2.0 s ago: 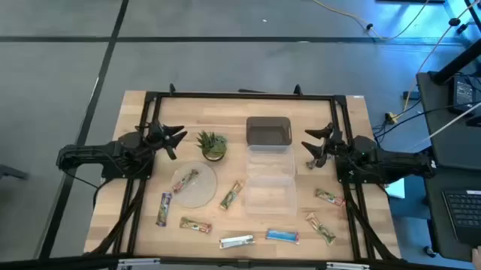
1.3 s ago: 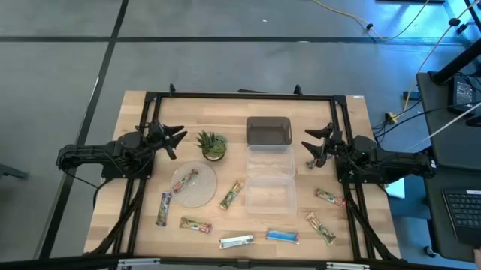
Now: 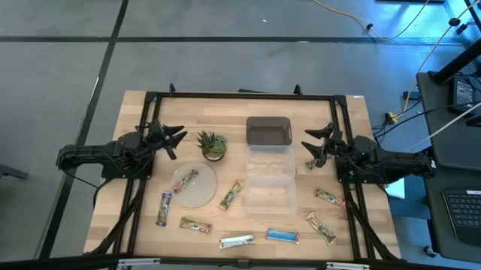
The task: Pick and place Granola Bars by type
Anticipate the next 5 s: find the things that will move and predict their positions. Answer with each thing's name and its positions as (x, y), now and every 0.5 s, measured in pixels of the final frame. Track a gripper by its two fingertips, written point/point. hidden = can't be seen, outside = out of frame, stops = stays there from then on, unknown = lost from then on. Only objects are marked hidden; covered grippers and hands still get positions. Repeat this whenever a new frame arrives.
robot's right gripper: (302, 142)/(305, 131) (302, 142)/(305, 131) (301, 142)/(306, 130) (303, 139)/(306, 130) (305, 133)/(309, 125) (305, 133)/(312, 124) (320, 148)/(324, 139) (319, 159)/(320, 150) (316, 164)/(314, 156) (318, 166)/(316, 160) (318, 165)/(317, 162)

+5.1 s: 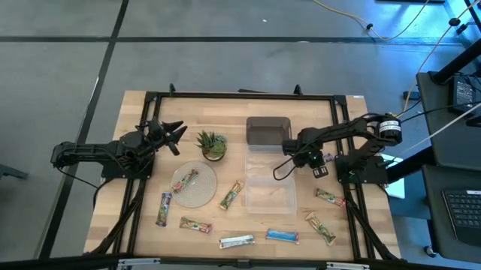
purple and green granola bar: (320, 160) (321, 159) hidden hidden hidden hidden (269, 138) stops
robot's right gripper: (318, 165)/(317, 162) (323, 163)/(322, 159) (290, 137)/(291, 133) (270, 133)/(270, 130) (268, 139)/(269, 136) (268, 140)/(269, 135) (270, 133)/(272, 124) (299, 149)/(303, 141) (314, 167)/(321, 160) (313, 173)/(326, 163) (316, 191)/(328, 181)

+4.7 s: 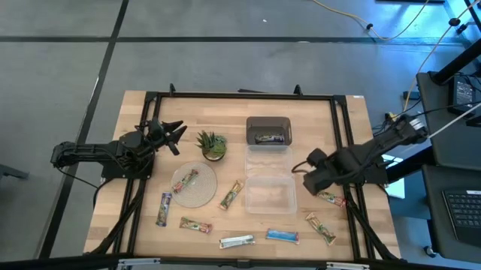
red and green granola bar: (330, 197) (330, 197) (330, 198) (331, 199) (331, 201) hidden hidden hidden hidden (268, 167) (268, 167)
robot's right gripper: (314, 181)/(326, 171) (318, 196)/(328, 185) (320, 201)/(329, 190) (322, 198)/(327, 192) (322, 198)/(325, 194) (318, 197)/(320, 192) (286, 165)/(288, 160) (264, 158)/(265, 153) (265, 167)/(265, 162) (271, 167)/(274, 158) (299, 182)/(305, 174)

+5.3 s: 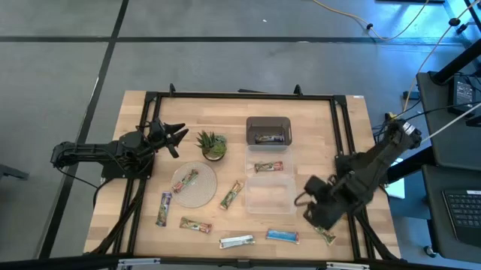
green and tan granola bar: (320, 228) hidden hidden hidden (320, 228) hidden hidden (279, 192) (271, 195) (268, 197) (267, 197)
robot's right gripper: (310, 207)/(316, 198) (314, 220)/(321, 212) (310, 223)/(318, 216) (311, 228)/(317, 221) (315, 224)/(318, 221) (317, 221)/(319, 217) (293, 199)/(295, 195) (265, 194)/(265, 190) (264, 196)/(264, 192) (264, 198)/(265, 191) (266, 194)/(266, 186)

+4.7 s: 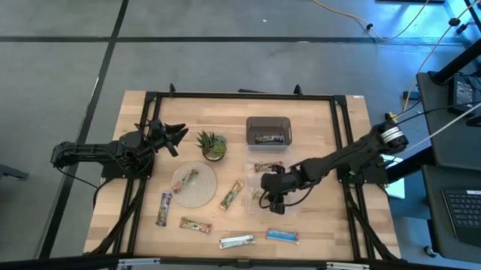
robot's left gripper: (186, 125)/(188, 129) (186, 126)/(189, 130) (186, 126)/(189, 131) (185, 124)/(190, 131) (185, 121)/(190, 131) (180, 141)/(188, 150) (160, 184)/(173, 189) (154, 205)/(168, 207) (157, 206)/(170, 208) (158, 210)/(171, 212) (163, 210)/(170, 211)
robot's right gripper: (264, 198)/(265, 190) (268, 192)/(268, 183) (271, 169)/(272, 160) (270, 154)/(272, 146) (270, 149)/(273, 141) (273, 147)/(275, 138) (277, 154)/(278, 146) stops

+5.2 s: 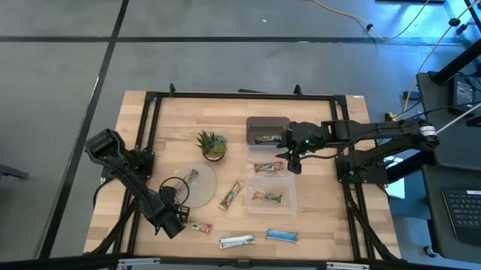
blue and green granola bar: hidden hidden (196, 169) (227, 143) (240, 139) (247, 142) (246, 141) (249, 139) (262, 130) (269, 125) (269, 126)
robot's left gripper: (165, 210)/(170, 210) (165, 204)/(168, 205) (197, 168)/(199, 169) (229, 143)/(231, 146) (242, 139)/(243, 142) (248, 143)/(249, 146) (247, 141)/(248, 145) (239, 134)/(242, 142) (221, 145)/(224, 152) (206, 156)/(210, 162) (197, 153)/(202, 158)
robot's right gripper: (276, 156)/(277, 148) (277, 156)/(277, 148) (271, 154)/(272, 145) (258, 153)/(258, 143) (244, 157)/(243, 141) (240, 156)/(240, 142) (240, 153)/(240, 146) (241, 153)/(241, 147) (264, 138)/(266, 133) (273, 136)/(275, 131) (274, 136)/(276, 131)

